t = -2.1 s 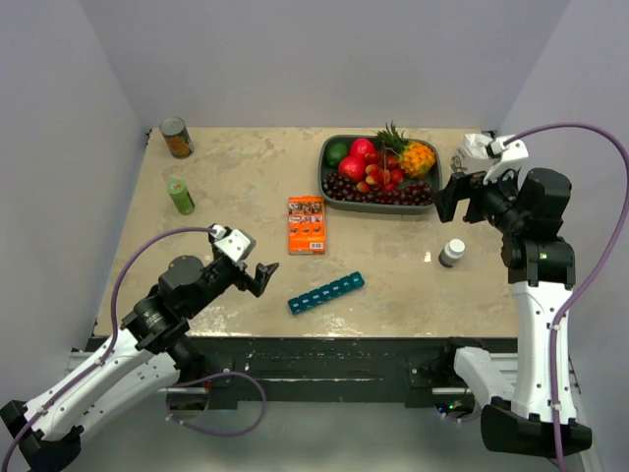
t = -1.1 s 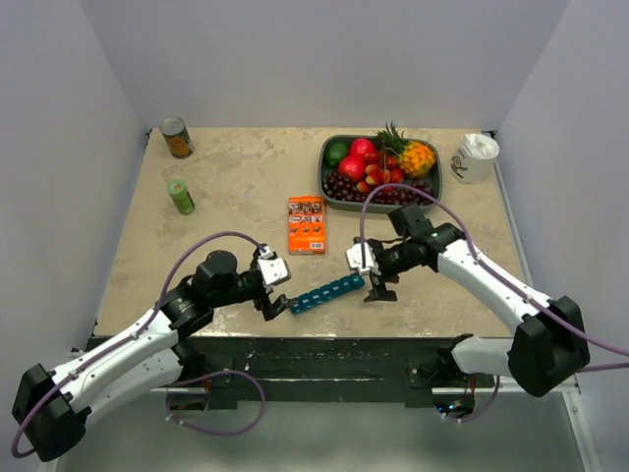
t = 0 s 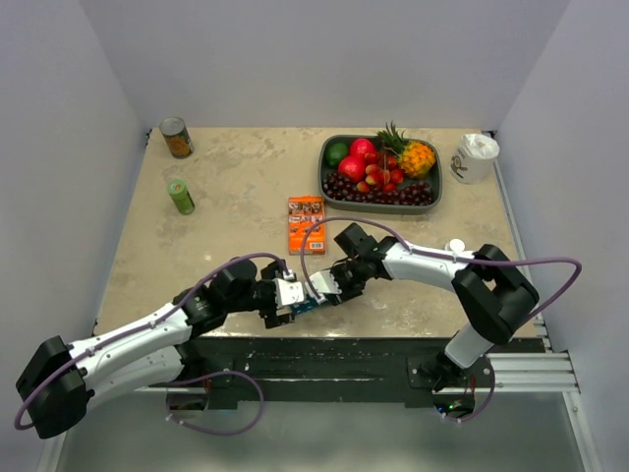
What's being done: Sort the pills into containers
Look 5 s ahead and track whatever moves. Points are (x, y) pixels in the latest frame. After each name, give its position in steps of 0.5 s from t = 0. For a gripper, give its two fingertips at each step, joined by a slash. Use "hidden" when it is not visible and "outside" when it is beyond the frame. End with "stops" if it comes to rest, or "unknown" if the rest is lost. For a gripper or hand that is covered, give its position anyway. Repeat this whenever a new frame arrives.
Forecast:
robot's left gripper: (292, 278)/(298, 312) (298, 284)/(302, 319) (302, 289)/(304, 304) (303, 285)/(305, 301) (300, 285)/(303, 301) (298, 287)/(301, 302) stops
robot's right gripper: (337, 298)/(330, 285) (331, 298)/(325, 284) (331, 297)/(325, 283) (333, 296)/(328, 281) (332, 295)/(327, 280) (331, 290)/(326, 272) (333, 298)/(325, 273) (332, 293)/(326, 271) (332, 299)/(325, 273) (332, 294)/(328, 273) (332, 278)/(331, 259)

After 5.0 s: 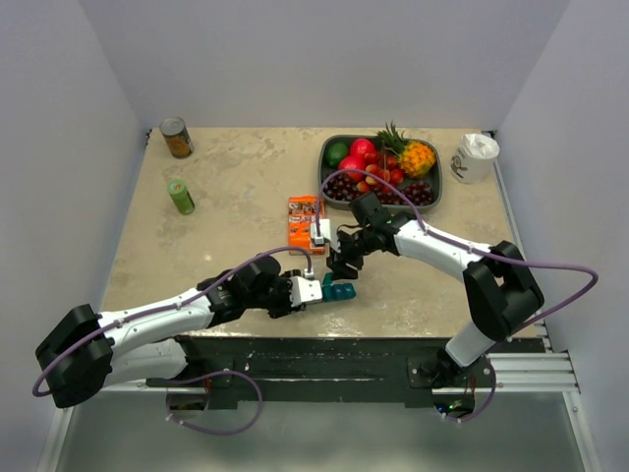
teal weekly pill organizer: (316, 296) (316, 296) (316, 296) (316, 296) (319, 291) (325, 282) stops
robot's left gripper: (298, 290)/(300, 306) (298, 291)/(300, 306) (298, 291)/(300, 306) (297, 292)/(300, 307) (298, 287)/(300, 301) (304, 279)/(307, 295) (303, 269)/(309, 295) (291, 241)/(306, 271) (259, 215)/(289, 240) (221, 204)/(256, 216) (183, 194)/(217, 191)
robot's right gripper: (332, 278)/(331, 260) (338, 300)/(330, 277) (326, 279)/(326, 262) (327, 272)/(330, 256) (347, 247)/(353, 225) (350, 246)/(357, 224) (351, 246)/(358, 224) (353, 244)/(360, 222) (356, 241)/(364, 217) (358, 236)/(366, 211) (361, 250)/(370, 225)

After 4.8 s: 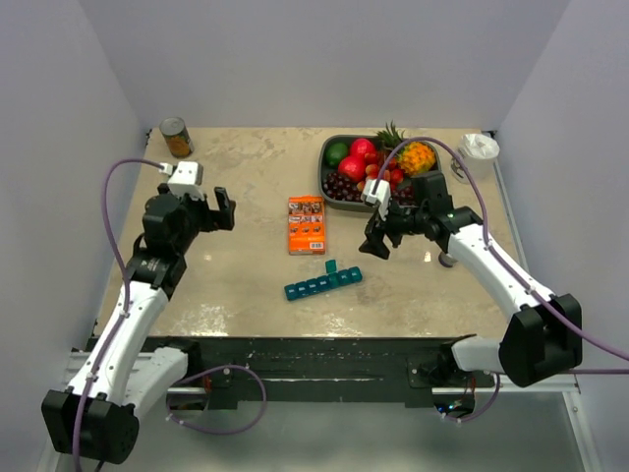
green pill bottle: hidden (182, 199) (182, 199) (186, 202) (245, 208) (306, 249) (330, 262) (341, 263) (344, 257) (344, 259) (348, 267)
green bottle cap: hidden hidden hidden hidden (249, 203) (296, 242) (318, 255) (328, 257) (332, 251) (332, 254) (336, 265)
robot's left gripper: (197, 199)/(233, 202) (166, 194)/(199, 183) (162, 196)/(189, 186) (170, 196)/(187, 190) (225, 192)/(242, 194) (299, 245)/(309, 254) (321, 253)/(330, 265) (330, 252)/(339, 265) (334, 247)/(343, 259) (333, 248)/(342, 259) (314, 239)/(331, 264)
robot's right gripper: (360, 248)/(369, 223) (362, 250)/(370, 226) (362, 253)/(370, 228) (364, 256)/(371, 231) (366, 264)/(370, 237) (371, 267)/(371, 237) (373, 278)/(372, 248) (362, 287)/(359, 256) (347, 281)/(343, 256) (344, 278)/(341, 261) (353, 288)/(349, 269)

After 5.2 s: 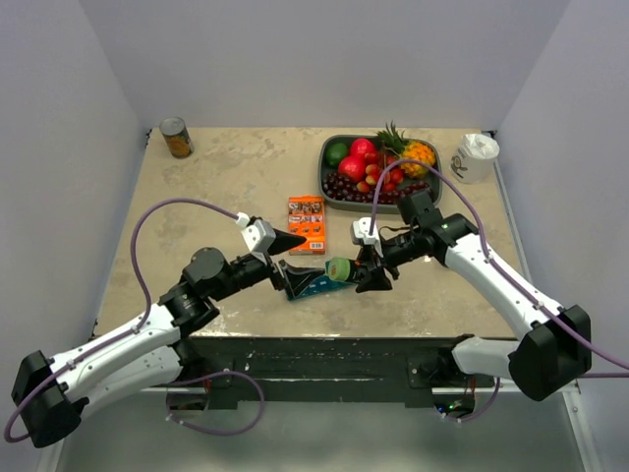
robot's left gripper: (306, 239)/(324, 269) (308, 249)/(319, 287) (324, 258)/(325, 297) (341, 265)/(340, 300) (343, 271)/(345, 292) (335, 273)/(345, 273) (324, 267)/(343, 267) (319, 274)/(321, 315) (338, 261)/(338, 297) (342, 269)/(342, 287) (335, 270)/(343, 276)

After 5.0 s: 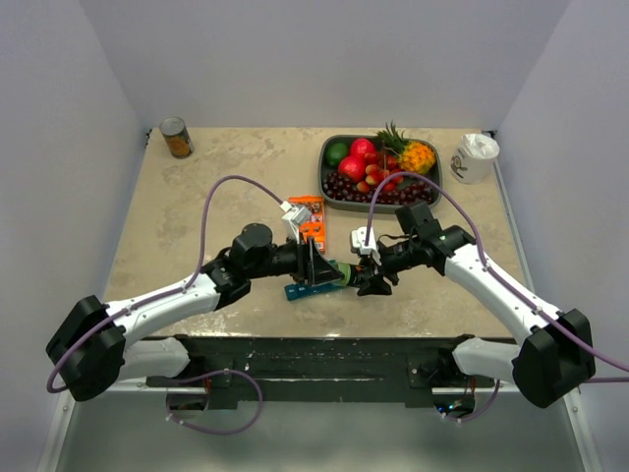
robot's left gripper: (335, 271)/(343, 275) (330, 267)/(344, 262) (307, 257)/(315, 292) (335, 254)/(334, 294) (343, 258)/(342, 292) (342, 262)/(342, 284) (340, 268)/(348, 276) (336, 269)/(354, 268) (306, 267)/(321, 293) (310, 255)/(319, 295) (319, 253)/(324, 294)

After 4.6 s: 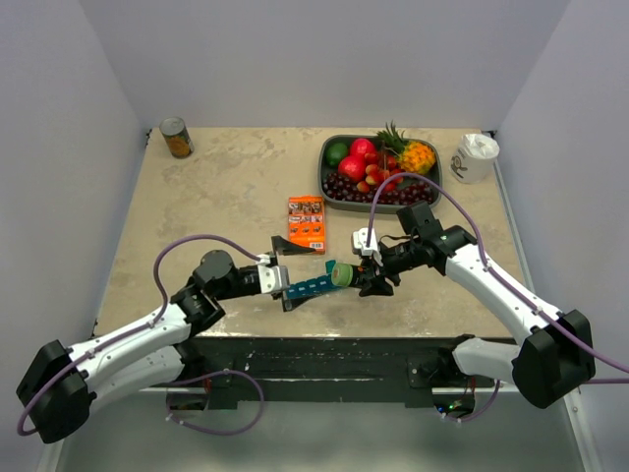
green pill bottle: (355, 276) (355, 276) (355, 276) (355, 276) (356, 275) (358, 275) (359, 274) (361, 272) (366, 247) (374, 216) (404, 170)
green bottle cap: (341, 274) (341, 274) (342, 274) (343, 274) (343, 273) (336, 273) (326, 272) (259, 266) (241, 272) (234, 279) (234, 279)
robot's left gripper: (315, 251)/(322, 292) (323, 254)/(327, 294) (343, 262)/(343, 286) (341, 262)/(347, 278) (337, 273)/(349, 268) (337, 277)/(347, 267) (328, 272)/(336, 262) (253, 258)/(267, 251) (223, 275)/(249, 262) (243, 249)/(268, 244) (307, 245)/(317, 256)
robot's right gripper: (359, 293)/(357, 274) (359, 293)/(357, 274) (360, 293)/(357, 274) (359, 293)/(357, 274) (360, 293)/(357, 274) (359, 293)/(357, 274) (359, 292)/(357, 273) (361, 290)/(360, 271) (365, 271)/(368, 254) (366, 242)/(370, 225) (364, 251)/(366, 233)

